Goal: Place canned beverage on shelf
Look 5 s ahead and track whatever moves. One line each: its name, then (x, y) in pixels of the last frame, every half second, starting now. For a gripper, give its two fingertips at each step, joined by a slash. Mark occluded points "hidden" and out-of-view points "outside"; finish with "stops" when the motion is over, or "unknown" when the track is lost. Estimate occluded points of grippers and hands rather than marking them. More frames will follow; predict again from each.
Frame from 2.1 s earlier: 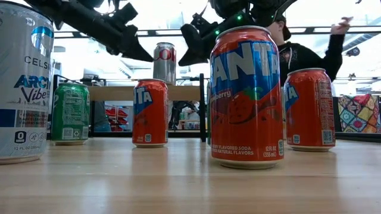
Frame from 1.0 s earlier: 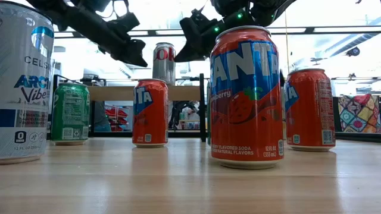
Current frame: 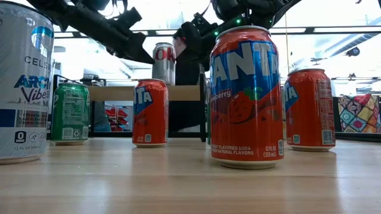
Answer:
robot's left gripper: (153, 62)/(153, 62) (150, 64)/(150, 64) (150, 66)/(150, 66) (151, 61)/(151, 61) (152, 58)/(152, 58) (150, 57)/(150, 57) (149, 59)/(149, 59) (141, 55)/(141, 55) (134, 31)/(134, 31) (125, 1)/(125, 1) (127, 4)/(127, 4)
robot's right gripper: (176, 61)/(176, 61) (172, 58)/(172, 58) (181, 70)/(181, 70) (183, 70)/(183, 70) (179, 64)/(179, 64) (177, 59)/(177, 59) (173, 55)/(173, 55) (175, 57)/(175, 57) (178, 52)/(178, 52) (173, 60)/(173, 60) (166, 61)/(166, 61)

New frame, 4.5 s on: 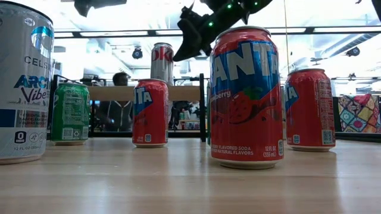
silver Diet Coke can: (162, 65) (158, 65) (154, 66) (151, 66) (150, 67) stops
robot's left gripper: (125, 1)/(125, 1) (127, 4)/(127, 4) (139, 26)/(139, 26) (151, 47)/(151, 47) (154, 60)/(154, 60) (149, 62)/(149, 62) (150, 56)/(150, 56) (139, 62)/(139, 62) (145, 71)/(145, 71) (143, 72)/(143, 72) (147, 74)/(147, 74)
robot's right gripper: (173, 60)/(173, 60) (166, 61)/(166, 61) (161, 65)/(161, 65) (172, 61)/(172, 61) (172, 54)/(172, 54) (175, 54)/(175, 54) (180, 60)/(180, 60) (190, 59)/(190, 59) (194, 47)/(194, 47) (195, 49)/(195, 49) (199, 59)/(199, 59)

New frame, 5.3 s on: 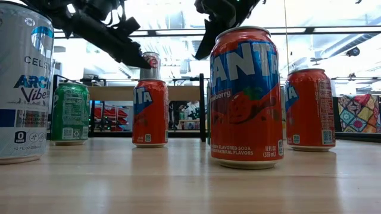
robot's left gripper: (149, 67)/(149, 67) (152, 60)/(152, 60) (158, 64)/(158, 64) (141, 64)/(141, 64) (147, 66)/(147, 66) (153, 64)/(153, 64) (147, 67)/(147, 67) (151, 66)/(151, 66) (146, 68)/(146, 68) stops

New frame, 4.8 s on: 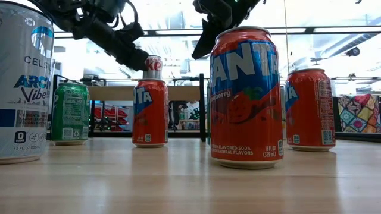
robot's left gripper: (146, 69)/(146, 69) (150, 73)/(150, 73) (151, 76)/(151, 76) (150, 72)/(150, 72) (148, 72)/(148, 72) (148, 71)/(148, 71) (147, 71)/(147, 71) (147, 63)/(147, 63) (143, 41)/(143, 41) (141, 16)/(141, 16) (140, 9)/(140, 9)
robot's right gripper: (194, 58)/(194, 58) (194, 58)/(194, 58) (194, 58)/(194, 58) (194, 58)/(194, 58) (194, 58)/(194, 58) (193, 58)/(194, 58) (193, 58)/(193, 58) (194, 58)/(194, 58) (191, 51)/(191, 51) (184, 29)/(184, 29) (183, 1)/(183, 1)

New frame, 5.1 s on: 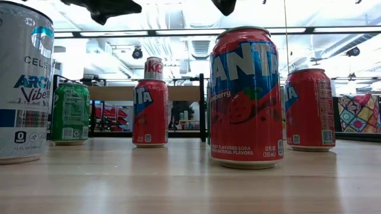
robot's left gripper: (140, 10)/(140, 10) (141, 6)/(141, 6) outside outside (125, 27)/(125, 27) (126, 28)/(126, 28) (126, 27)/(126, 27) (127, 25)/(127, 25) stops
robot's right gripper: outside outside (220, 12)/(220, 12) (202, 23)/(202, 23) (199, 7)/(199, 7) (200, 7)/(203, 17) (198, 0)/(201, 13) outside/(200, 12) (208, 27)/(212, 39) (218, 56)/(223, 64) (221, 67)/(227, 72)

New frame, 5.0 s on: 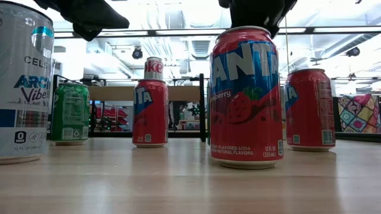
green soda can: (224, 113) (224, 113) (224, 111) (212, 78) (199, 45) (192, 32) (186, 24) (187, 25) (189, 28) (184, 22) (182, 22)
robot's left gripper: (128, 24)/(128, 24) (129, 21)/(129, 21) (129, 21)/(129, 21) (129, 20)/(129, 20) (131, 19)/(131, 19) (132, 15)/(132, 15) (144, 6)/(145, 2) (164, 18)/(170, 12) (175, 32)/(184, 27) (175, 33)/(186, 26) (181, 32)/(192, 27)
robot's right gripper: (221, 67)/(227, 72) (223, 95)/(228, 95) (223, 103)/(227, 101) (221, 87)/(226, 89) (197, 34)/(202, 44) (182, 8)/(187, 19) (185, 11)/(185, 17) (186, 16)/(185, 20) (188, 19)/(187, 22) (183, 13)/(184, 20) (181, 13)/(182, 19)

